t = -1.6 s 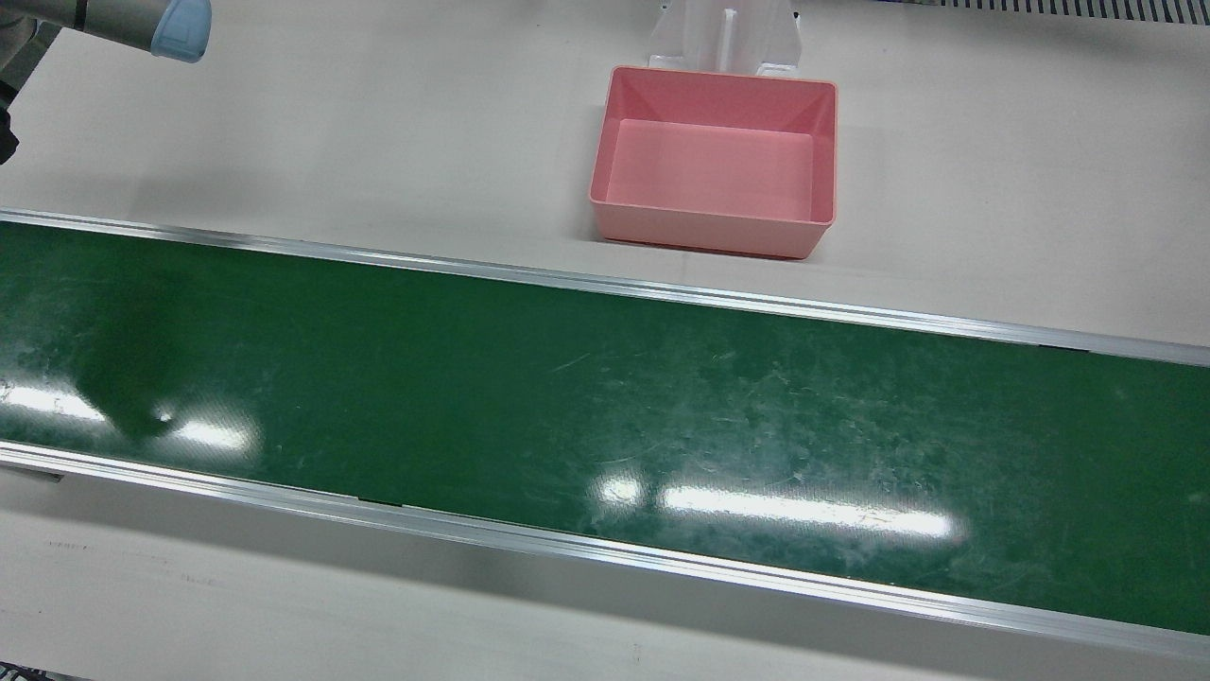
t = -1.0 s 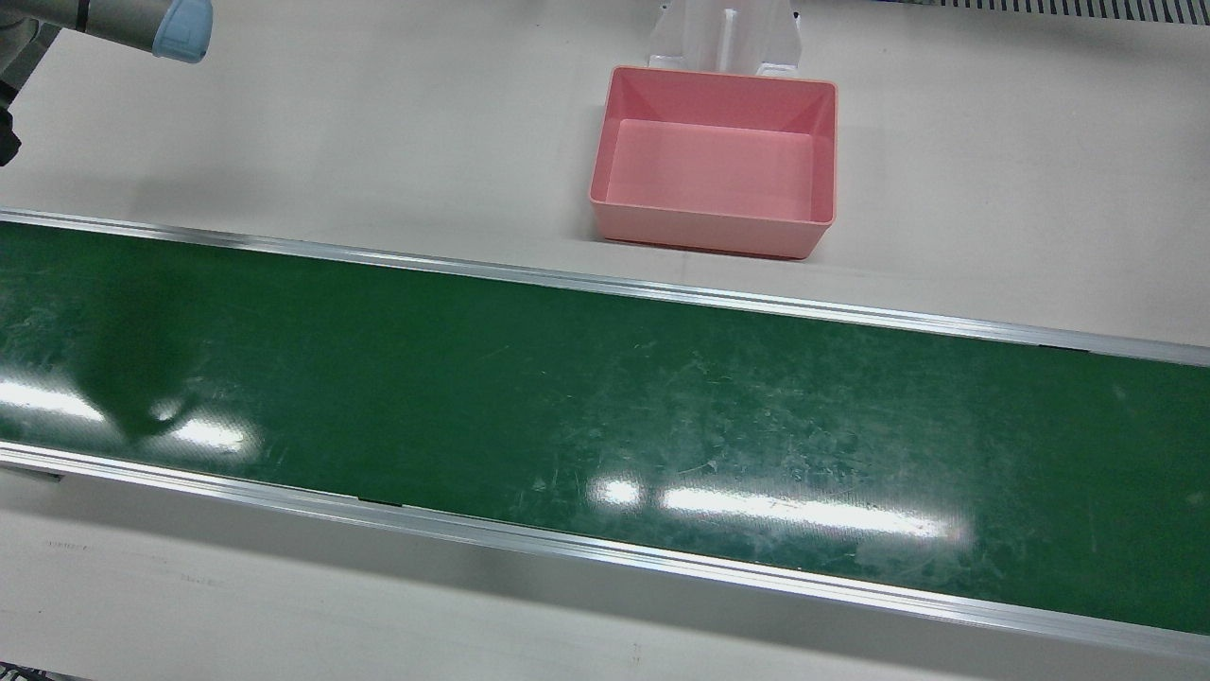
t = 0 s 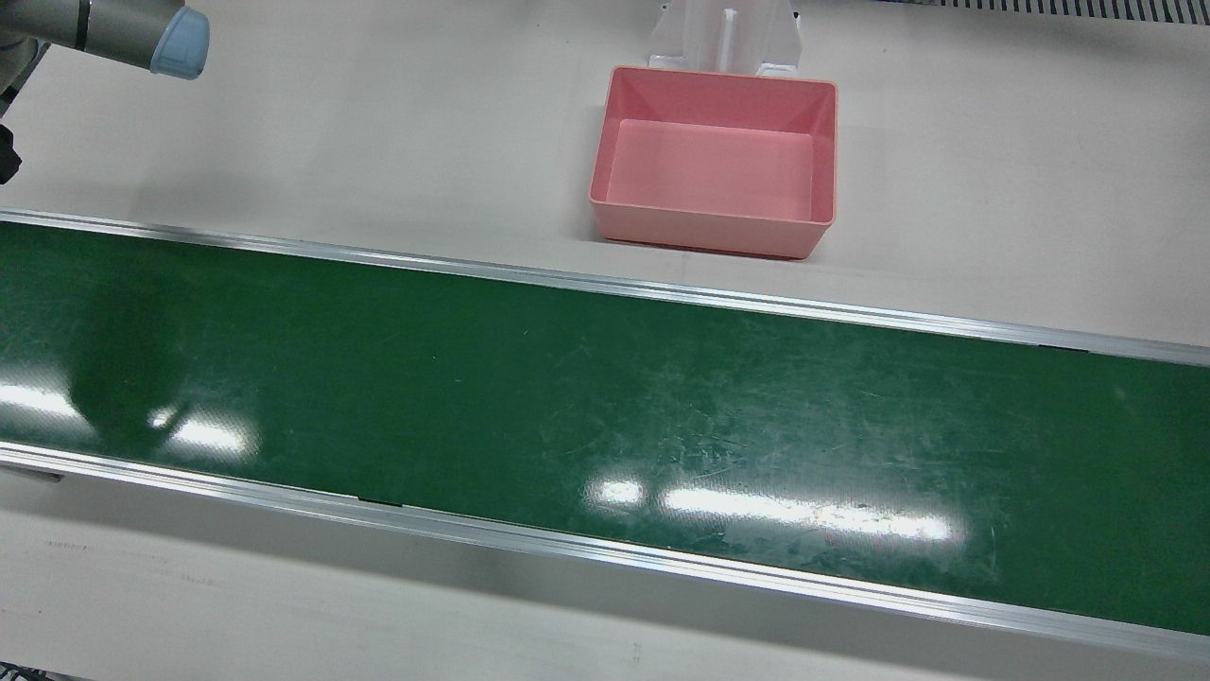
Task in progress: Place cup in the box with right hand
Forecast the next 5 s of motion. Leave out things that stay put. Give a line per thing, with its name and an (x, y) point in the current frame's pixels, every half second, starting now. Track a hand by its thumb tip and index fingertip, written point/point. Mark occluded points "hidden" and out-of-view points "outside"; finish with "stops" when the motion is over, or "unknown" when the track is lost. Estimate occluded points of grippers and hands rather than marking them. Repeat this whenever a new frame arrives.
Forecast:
light blue plastic cup: hidden hidden (1161, 477) (1129, 472) (1064, 462) (1003, 453) (943, 444) (875, 434) (797, 423) (718, 412) (669, 406)

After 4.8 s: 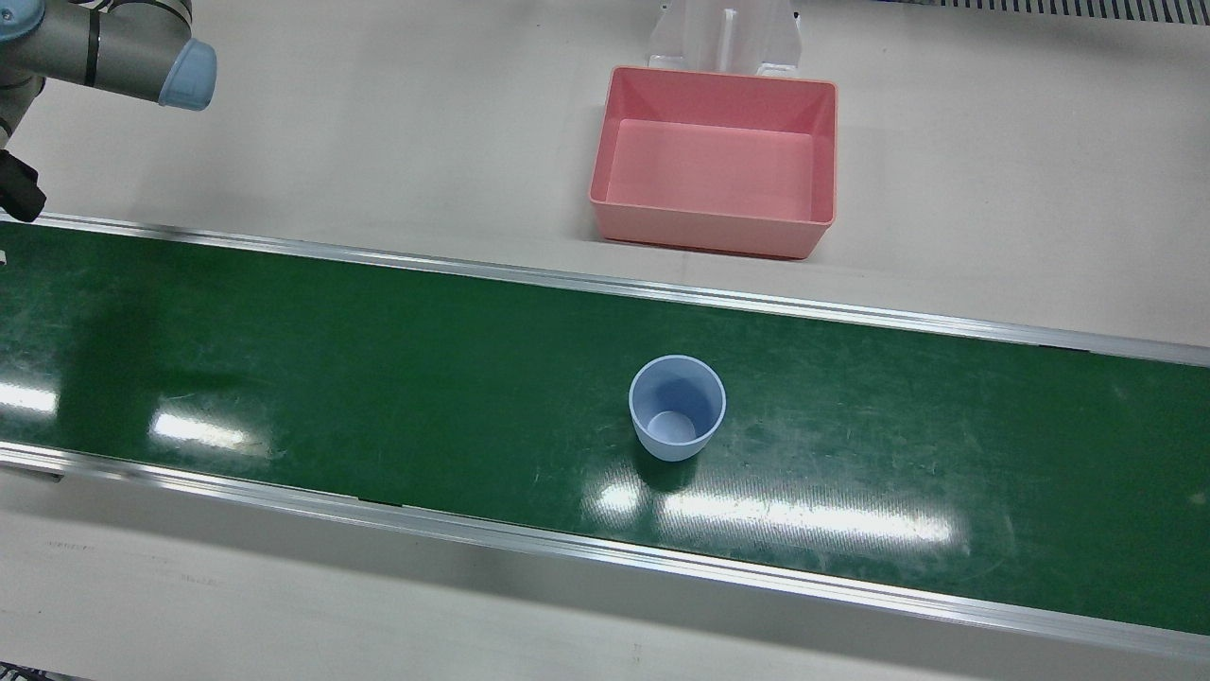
light blue plastic cup: (677, 407) (654, 404) (573, 393) (491, 382) (415, 372) (368, 367) (297, 357) (226, 347) (177, 337) (149, 327) (214, 285)
five-fingered robot hand: outside outside outside outside (155, 268)/(48, 441) (170, 267)/(70, 443) (185, 267)/(94, 441) (201, 267)/(119, 440) (206, 277)/(138, 418) (202, 298)/(151, 377) (270, 268)/(244, 315)

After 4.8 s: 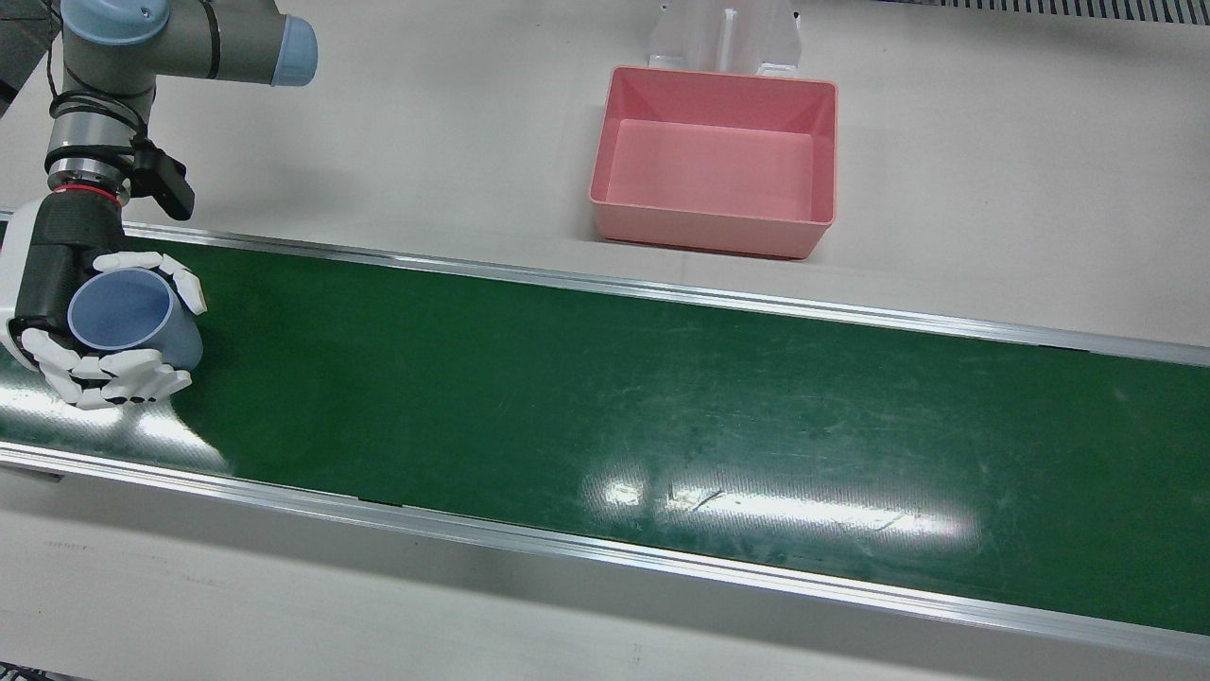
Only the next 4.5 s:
light blue plastic cup: (134, 322) (305, 244) (476, 166) (640, 94) (657, 128) (675, 161) (666, 173) (649, 178) (633, 183) (630, 183)
five-fingered robot hand: (200, 308)/(159, 356) (349, 222)/(340, 270) (498, 137)/(521, 184) (640, 54)/(696, 102) (663, 30)/(733, 100) (685, 7)/(771, 99) (582, 54)/(641, 137) (443, 121)/(464, 187) (300, 185)/(282, 239) (92, 220)/(20, 324)

